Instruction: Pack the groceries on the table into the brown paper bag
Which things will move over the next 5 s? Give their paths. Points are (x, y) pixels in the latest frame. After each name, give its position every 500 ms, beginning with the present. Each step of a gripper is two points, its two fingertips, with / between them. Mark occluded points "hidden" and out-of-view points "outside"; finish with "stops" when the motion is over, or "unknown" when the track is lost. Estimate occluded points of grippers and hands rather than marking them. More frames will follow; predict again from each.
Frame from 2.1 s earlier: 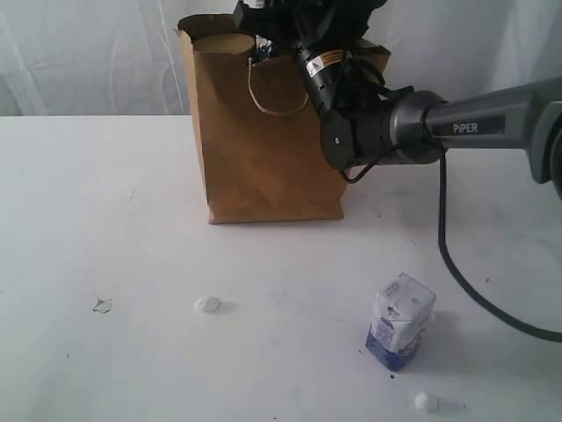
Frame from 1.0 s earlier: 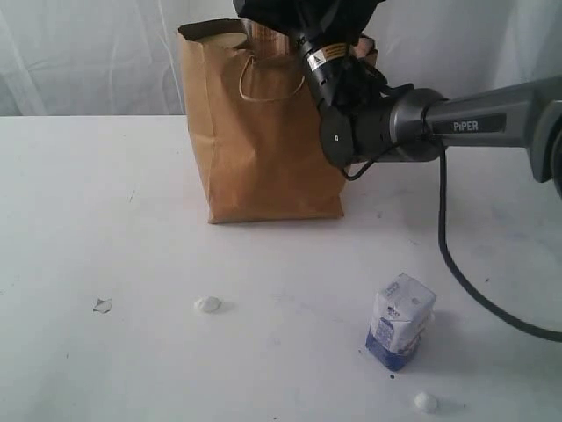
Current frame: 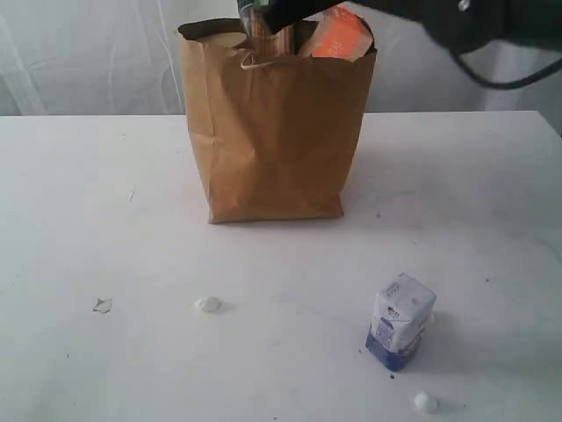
blue and white packet: (400, 322) (400, 322) (400, 322) (400, 322) (399, 324) (398, 329) (401, 335) (317, 200) (220, 65) hidden (296, 20)
robot's right gripper: outside (470, 134)/(498, 105) (425, 281)/(453, 263) (401, 293)/(443, 262) (376, 309)/(403, 284) (373, 328)/(399, 301) (378, 331)/(401, 307) (327, 210)/(355, 198) outside outside outside

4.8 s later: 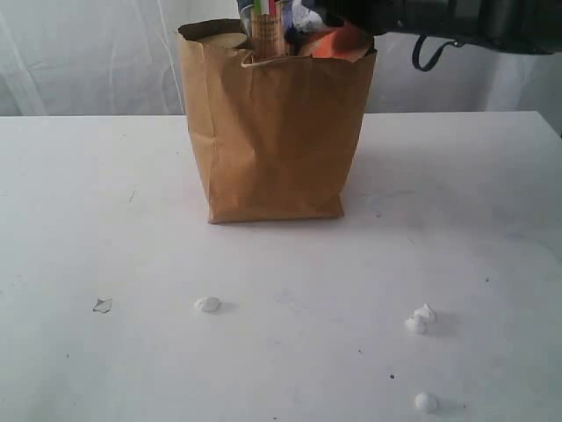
blue and white packet: (311, 16) (275, 27) (277, 33) (279, 39) (281, 47) (283, 57) stops
robot's right gripper: outside/(335, 0) (272, 6)/(303, 9) (272, 11)/(302, 14) (272, 11)/(302, 14) (264, 3)/(306, 8) (263, 1)/(305, 6) outside outside outside outside (485, 110)/(485, 110)

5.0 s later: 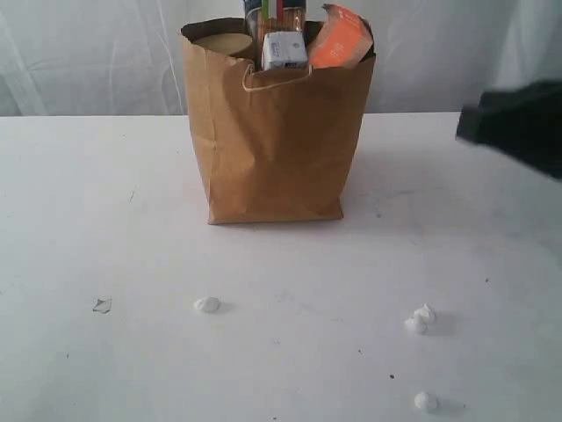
small white garlic-like lump: (425, 315) (425, 315) (425, 315) (425, 315) (425, 315) (428, 317) (436, 312) (352, 126) (303, 18) (304, 8) hidden
robot's right gripper: (485, 110)/(485, 110) (439, 295)/(439, 295) (443, 312)/(459, 300) (420, 296)/(439, 286) (418, 303)/(437, 295) (412, 295)/(433, 289) (425, 321)/(439, 317) (360, 111)/(367, 112) outside outside/(309, 0) outside/(319, 2)

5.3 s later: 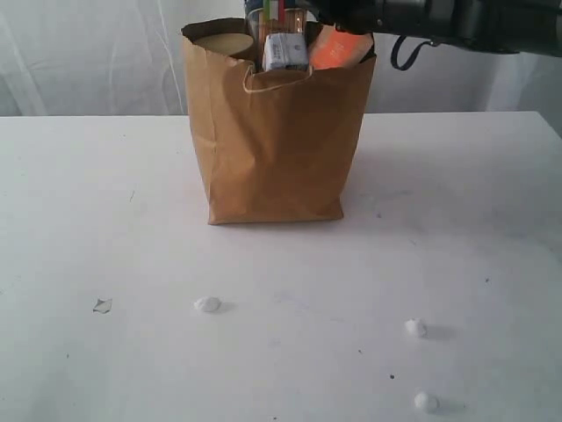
small white garlic-like lump: (416, 328) (416, 328) (416, 328) (416, 328) (416, 328) hidden hidden hidden (393, 272) (342, 232) hidden
robot's right gripper: outside/(316, 1) outside (420, 88)/(420, 88) (495, 198)/(495, 198) (445, 299)/(450, 296) (407, 338)/(431, 323) (409, 329)/(424, 319) (417, 333)/(423, 329) (409, 296)/(413, 294) (355, 235)/(359, 235) (254, 31)/(257, 32)

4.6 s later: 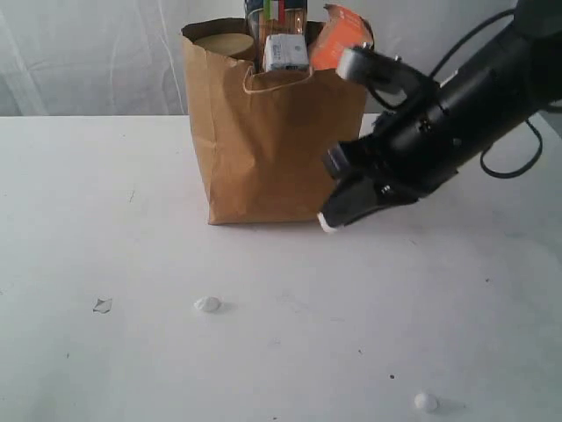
robot's right gripper: (331, 219)/(334, 219) outside (331, 9)/(334, 8) (316, 23)/(328, 21) outside (503, 190)/(504, 190) (509, 194)/(509, 194) (422, 322)/(422, 322) (426, 394)/(438, 381) (421, 417)/(441, 394) (429, 405)/(435, 398)

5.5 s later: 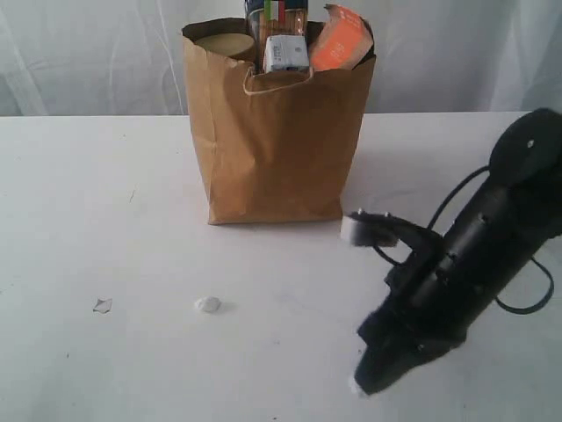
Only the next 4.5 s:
robot's right gripper: (374, 396)/(376, 394) (253, 19)/(255, 20) outside (320, 10)/(336, 10) outside (265, 81)/(266, 81) (230, 187)/(230, 187) (218, 298)/(229, 275) (187, 322)/(199, 283) (192, 318)/(210, 296)

